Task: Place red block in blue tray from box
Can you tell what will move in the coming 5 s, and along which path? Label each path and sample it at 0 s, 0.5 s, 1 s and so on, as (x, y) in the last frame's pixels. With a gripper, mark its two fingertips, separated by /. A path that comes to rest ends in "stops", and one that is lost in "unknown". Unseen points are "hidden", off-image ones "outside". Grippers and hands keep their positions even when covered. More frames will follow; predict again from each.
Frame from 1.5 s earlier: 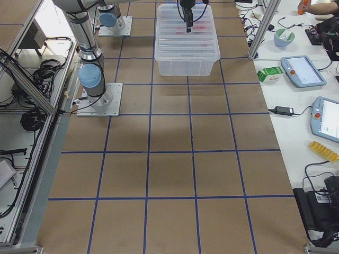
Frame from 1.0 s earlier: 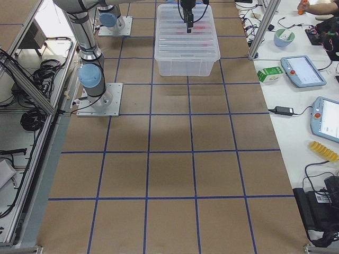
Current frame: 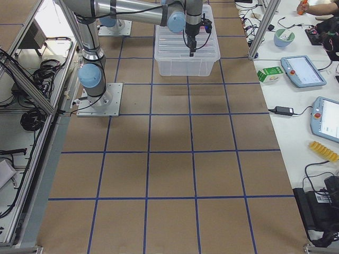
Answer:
clear ribbed box lid: (187, 32) (187, 33) (187, 34) (187, 35) (187, 43) (188, 50) stops
right gripper: (192, 56)/(192, 51) (192, 60)/(192, 56) (193, 65)/(193, 60) (193, 69)/(193, 64) (193, 78)/(193, 73) (193, 87)/(193, 81) (196, 80)/(196, 75) (199, 65)/(198, 60) (197, 49)/(197, 45) (194, 45)/(194, 41) (191, 42)/(191, 37)

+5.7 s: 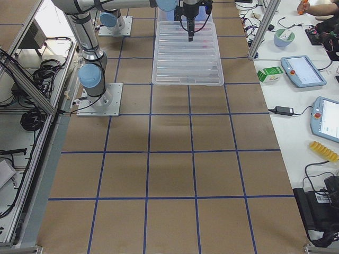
clear ribbed box lid: (188, 53) (188, 53) (188, 53) (188, 53) (188, 53) (188, 53) (188, 53) (188, 53) (188, 53) (188, 47) (188, 40)
right gripper: (191, 41)/(191, 37) (191, 41)/(191, 37) (191, 41)/(191, 37) (191, 42)/(191, 37) (191, 42)/(191, 37) (193, 53)/(193, 48) (193, 70)/(193, 65) (190, 86)/(190, 80) (187, 101)/(187, 96) (189, 93)/(189, 88) (191, 85)/(191, 80)

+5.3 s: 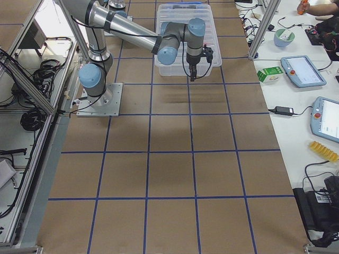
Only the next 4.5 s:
right gripper: (192, 81)/(192, 76) (194, 74)/(194, 69) (196, 66)/(196, 62) (192, 50)/(192, 46) (187, 35)/(187, 31) stops

